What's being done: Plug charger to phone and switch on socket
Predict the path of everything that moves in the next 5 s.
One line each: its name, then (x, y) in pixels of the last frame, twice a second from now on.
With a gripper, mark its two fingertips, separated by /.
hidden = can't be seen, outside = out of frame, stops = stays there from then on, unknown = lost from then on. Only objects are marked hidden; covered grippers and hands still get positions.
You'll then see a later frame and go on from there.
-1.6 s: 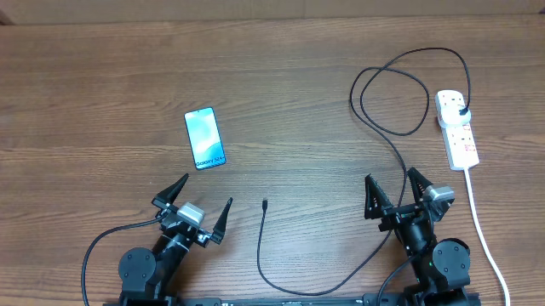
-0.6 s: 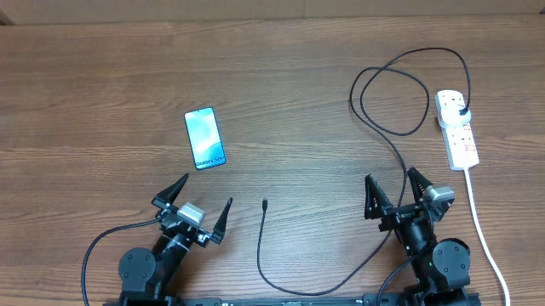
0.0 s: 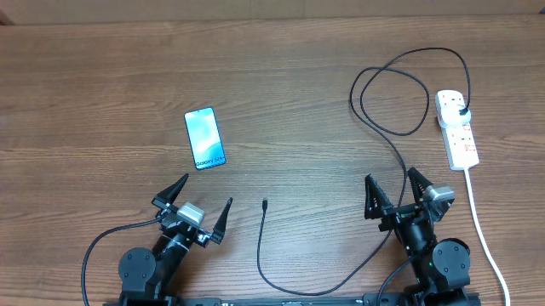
robot's left gripper: (189, 176)/(230, 198) (189, 176)/(230, 198) (189, 176)/(230, 198) (189, 176)/(230, 198) (189, 176)/(230, 198) (189, 176)/(230, 198) (189, 176)/(230, 198) (189, 176)/(230, 198) (189, 176)/(230, 198) (188, 175)/(229, 196) (168, 184)/(216, 204)

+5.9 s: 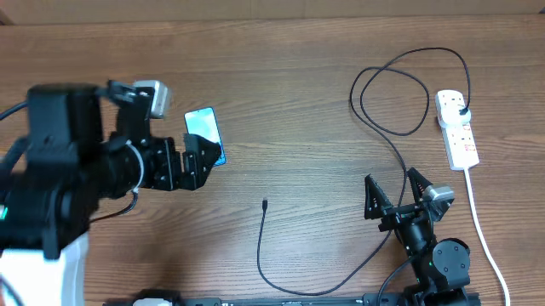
robot's left gripper: (170, 145)/(218, 147) (205, 154)/(208, 153) (219, 156)/(219, 156) (198, 162)/(216, 156) (179, 164)/(226, 146) (179, 163)/(225, 146) (187, 189)/(229, 173) (192, 189)/(232, 173) (194, 183)/(233, 167) stops

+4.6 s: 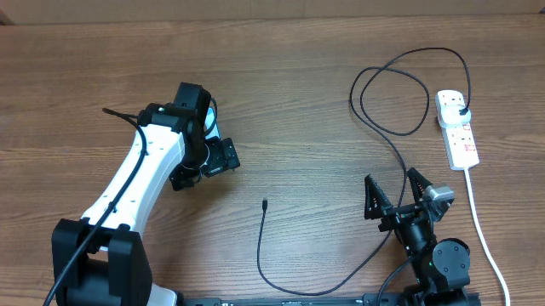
robot's left gripper: (194, 183)/(233, 167) (194, 183)/(233, 167) (194, 183)/(233, 167) (194, 183)/(233, 167) (194, 183)/(233, 167) (198, 168)/(236, 152) (193, 151)/(231, 134) (155, 103)/(197, 83) (166, 129)/(205, 113) (171, 141)/(209, 129) (171, 141)/(209, 128)

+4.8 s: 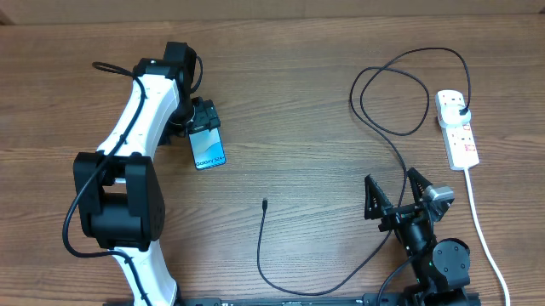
robot's left gripper: (171, 141)/(209, 128) (171, 141)/(209, 128) (171, 141)/(209, 128) (174, 129)/(210, 115) (179, 124)/(214, 109) (186, 138)/(221, 125) (186, 145)/(221, 132) (186, 147)/(221, 134) (186, 147)/(221, 134) (193, 157)/(228, 146) (192, 160)/(228, 148)

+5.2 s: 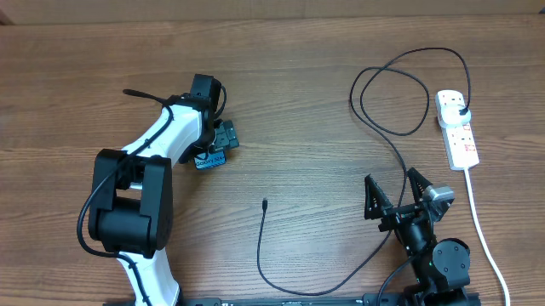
blue-screen smartphone: (205, 139) (208, 142) (222, 161) (240, 178) stops
robot's left gripper: (191, 155)/(227, 143) (195, 153)/(224, 145) (214, 176)/(242, 173) (226, 189)/(256, 186) (224, 190)/(262, 185) (224, 190)/(262, 184) (222, 182)/(260, 176) (219, 179)/(257, 173) stops
robot's right gripper: (370, 178)/(410, 170) (370, 178)/(410, 170) (370, 178)/(410, 170) (370, 178)/(410, 170) (370, 178)/(410, 170) (370, 178)/(410, 170) (370, 178)/(410, 170) (370, 178)/(410, 170) (370, 178)/(410, 170) (370, 178)/(410, 170) (378, 172)/(420, 166)

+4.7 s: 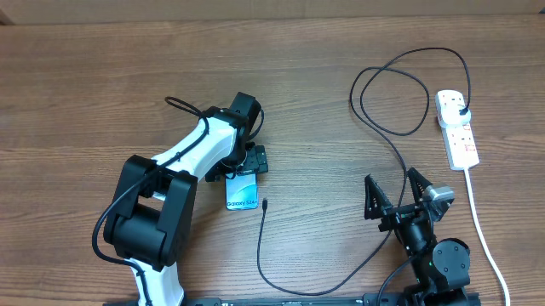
blue-screen smartphone: (242, 178) (242, 178) (242, 178) (242, 178) (242, 178) (241, 178) (239, 178) (238, 178) (250, 188) (260, 194) (263, 195)
robot's left gripper: (219, 177)/(257, 170) (220, 177)/(257, 170) (221, 177)/(258, 171) (221, 177)/(258, 171) (221, 177)/(258, 170) (220, 177)/(258, 170) (222, 176)/(256, 170) (226, 175)/(253, 170) (232, 178)/(257, 170) (253, 194)/(274, 183) (254, 193)/(275, 183)
robot's right gripper: (370, 178)/(410, 170) (377, 173)/(418, 166) (361, 184)/(399, 171) (385, 174)/(429, 160) (343, 145)/(380, 142) (329, 156)/(356, 159) (323, 163)/(356, 170) (316, 167)/(349, 173) (288, 174)/(315, 177) (272, 185)/(299, 187) (262, 204)/(282, 204)

